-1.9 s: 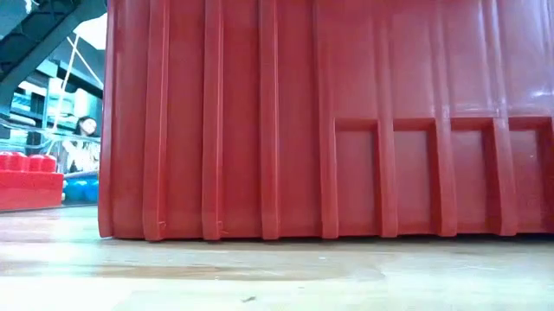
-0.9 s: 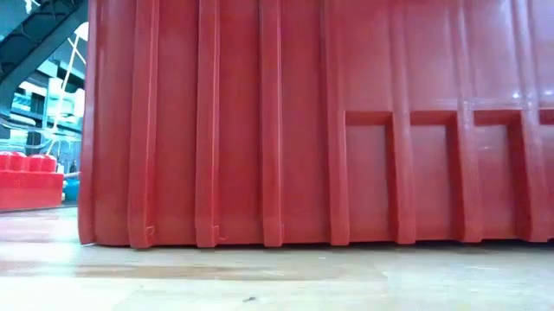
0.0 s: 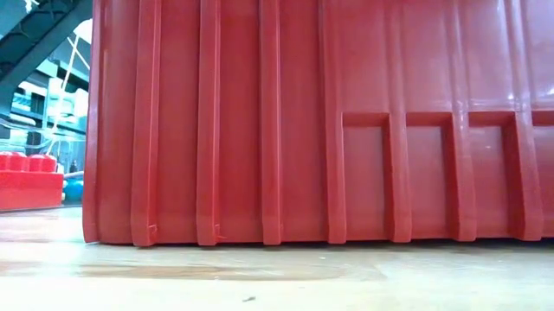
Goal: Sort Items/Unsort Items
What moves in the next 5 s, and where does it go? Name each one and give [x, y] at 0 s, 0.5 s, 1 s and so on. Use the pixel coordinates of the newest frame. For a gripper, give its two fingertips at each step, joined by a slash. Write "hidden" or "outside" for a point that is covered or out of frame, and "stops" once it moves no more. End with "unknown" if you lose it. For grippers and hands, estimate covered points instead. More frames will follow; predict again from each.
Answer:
red ribbed plastic bin: [321, 121] [334, 117] [329, 116] [324, 114] [322, 113] [322, 113] [322, 113] [322, 114] [321, 114] [315, 117] [307, 122]

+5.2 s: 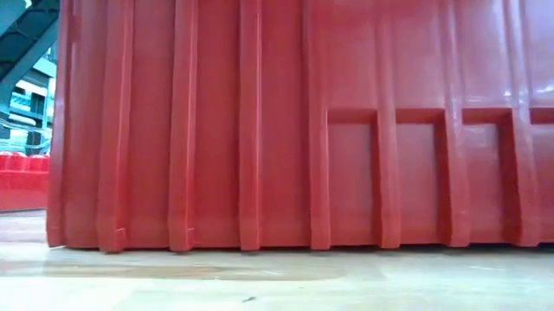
red ribbed plastic bin: [304, 124] [302, 125] [313, 126] [328, 129] [329, 128] [329, 128] [329, 128] [349, 125] [351, 120] [348, 124] [348, 124]
black gripper: outside outside outside outside outside outside [134, 69]/[156, 60] [155, 87]/[178, 78] [158, 76]/[182, 69] [164, 39]/[186, 31] outside

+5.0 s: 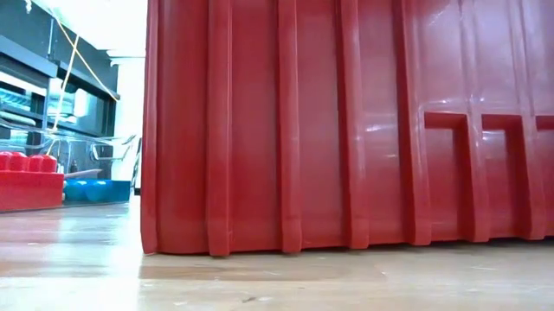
red ribbed plastic bin: [348, 124] [339, 120] [317, 116] [300, 113] [297, 112] [296, 111] [296, 111] [296, 111] [303, 113] [316, 115] [319, 116]

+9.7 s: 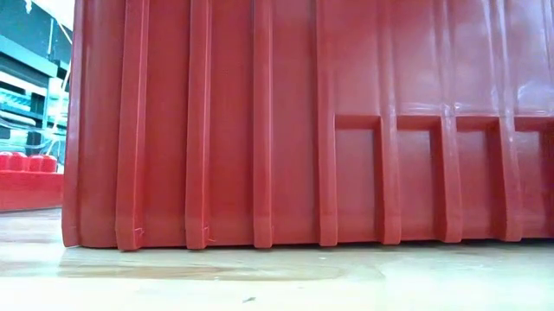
red ribbed plastic bin: [310, 122] [310, 122] [310, 122] [310, 122] [310, 122] [310, 122] [312, 124] [314, 128] [320, 129] [326, 131] [327, 131]
blue toy block: hidden hidden hidden hidden hidden hidden hidden [96, 191] [90, 191] [84, 191] [83, 191]

